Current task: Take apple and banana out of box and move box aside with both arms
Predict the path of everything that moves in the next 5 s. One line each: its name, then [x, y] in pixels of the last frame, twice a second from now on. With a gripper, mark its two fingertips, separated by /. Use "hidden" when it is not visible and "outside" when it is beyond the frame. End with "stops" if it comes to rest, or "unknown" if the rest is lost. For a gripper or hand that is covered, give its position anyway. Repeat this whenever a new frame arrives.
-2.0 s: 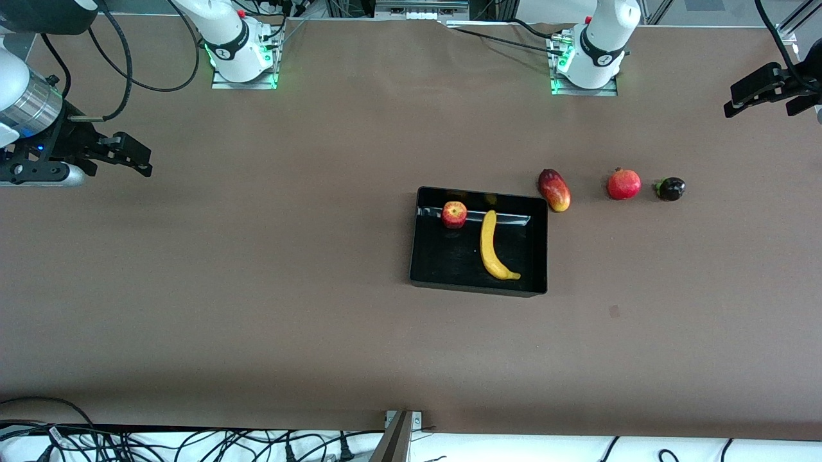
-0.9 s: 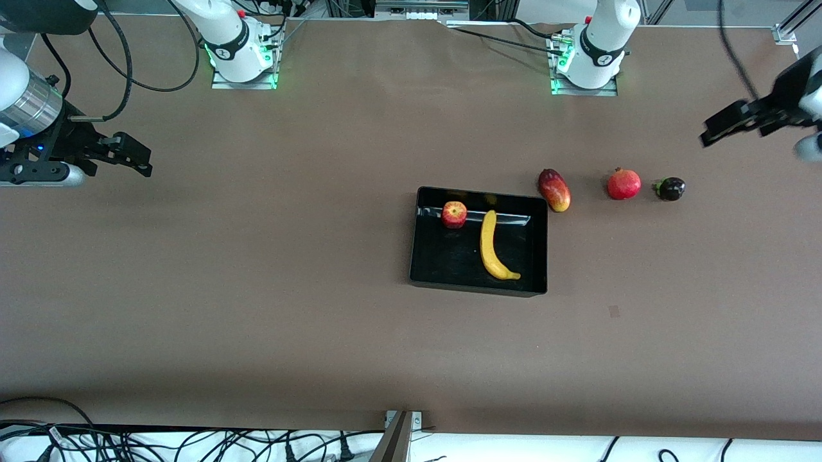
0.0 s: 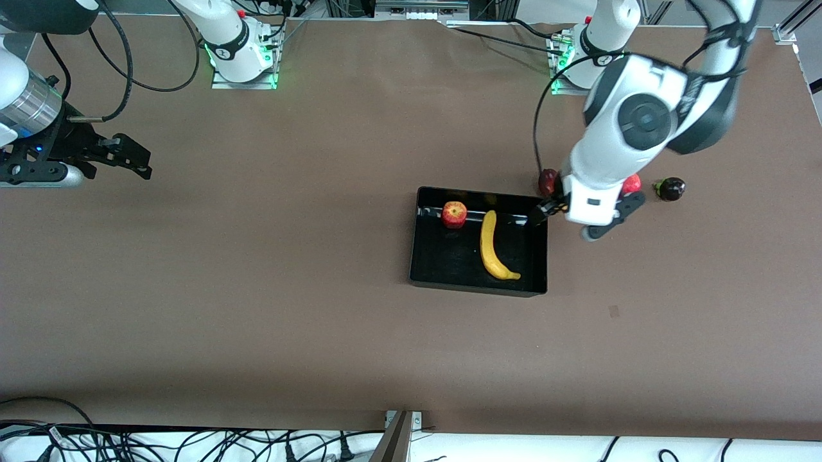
red-yellow apple: [453, 214] [453, 214] [453, 214] hidden hidden hidden hidden hidden hidden [588, 239] [633, 269]
robot's left gripper: [537, 219]/[568, 196] [480, 222]/[508, 201] [459, 217]/[487, 198] [447, 219]/[474, 201] [437, 221]/[463, 203] [436, 221]/[457, 206] [435, 228]/[460, 210] [437, 228]/[455, 215] [449, 222]/[468, 208] [531, 241]/[554, 227] [616, 277]/[642, 270]

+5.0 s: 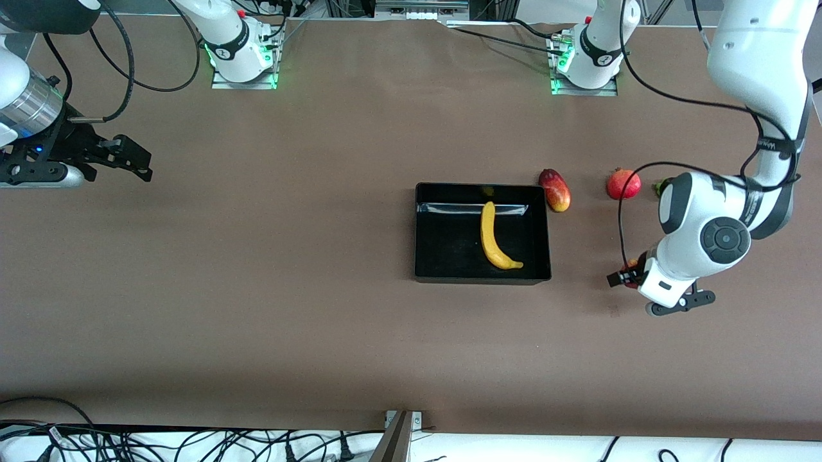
red-yellow apple: [638, 272] [636, 289] stops
yellow banana: [495, 240] [495, 240] [495, 240] [495, 240] [494, 240] [490, 239] [488, 238] [492, 237] [494, 234] [494, 230] [509, 213]
robot's left gripper: [619, 281]/[645, 274] [616, 295]/[640, 290] [613, 299]/[641, 293] [604, 282]/[640, 272] [513, 253]/[543, 233] [493, 259]/[519, 240] [486, 263]/[511, 243] [488, 262]/[504, 250] [489, 260]/[500, 252] [490, 256]/[501, 247] [494, 241]/[506, 231]

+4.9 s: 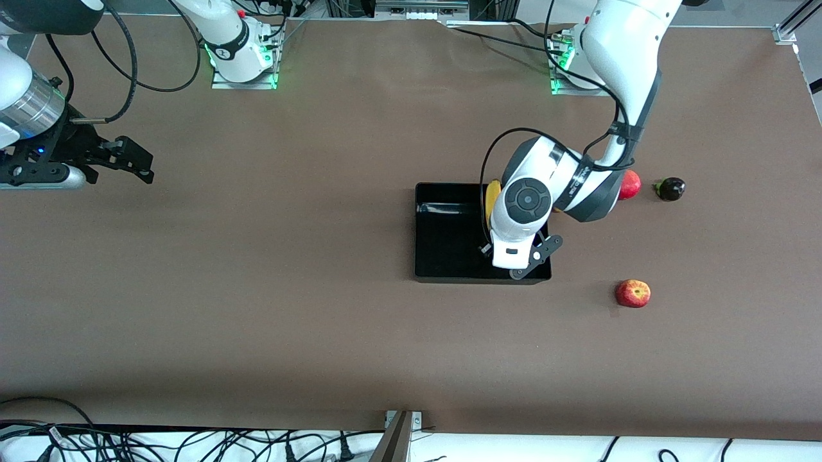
yellow banana: [496, 219] [553, 192] [651, 189] [747, 231] [736, 275] [715, 296] [695, 298] [690, 295] stops
robot's left gripper: [493, 246]/[505, 236] [523, 215]/[538, 205] [624, 216]/[641, 209] [740, 245]/[758, 243] [712, 290]/[729, 288] [698, 312]/[713, 310] [682, 314]/[696, 312] [674, 312]/[688, 310] [670, 314]/[700, 309] [721, 248]/[766, 243] [718, 152]/[773, 154]
robot's right gripper: [98, 179]/[149, 179] [100, 182]/[151, 181] [99, 182]/[150, 181] [100, 188]/[151, 188] [103, 190]/[153, 190] [103, 190]/[154, 190] [103, 190]/[154, 190] [110, 195]/[160, 195] [187, 199]/[231, 192] [341, 212]/[379, 209] [401, 211]/[437, 210]

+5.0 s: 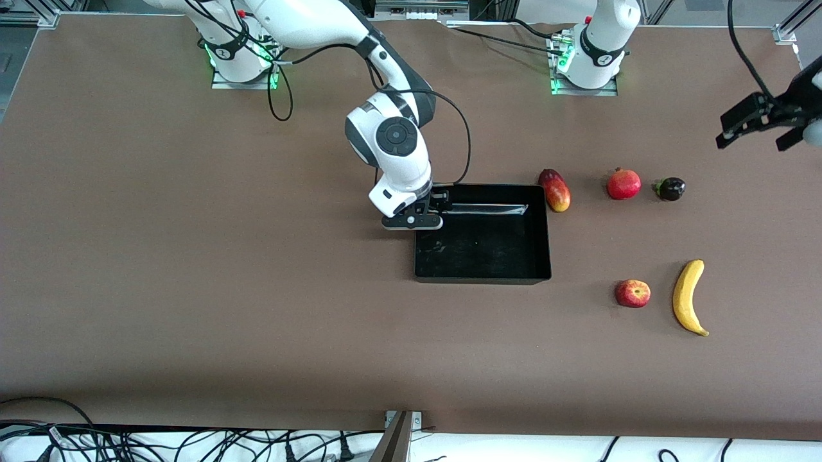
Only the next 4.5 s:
black plastic box: [482, 234] [482, 234] [416, 245] [347, 257] [275, 255] [250, 232] [242, 220] stops
robot's left gripper: [719, 147]/[774, 149] [711, 133]/[767, 136] [699, 127]/[754, 127] [703, 123]/[758, 123] stops
robot's right gripper: [403, 211]/[438, 211] [412, 220]/[429, 220] [400, 233]/[401, 233] [296, 257]/[297, 257] [207, 248]/[209, 248] [184, 218]/[185, 217] [179, 220]/[189, 220] [157, 228]/[196, 224] [112, 183]/[157, 176] [87, 155]/[136, 147]

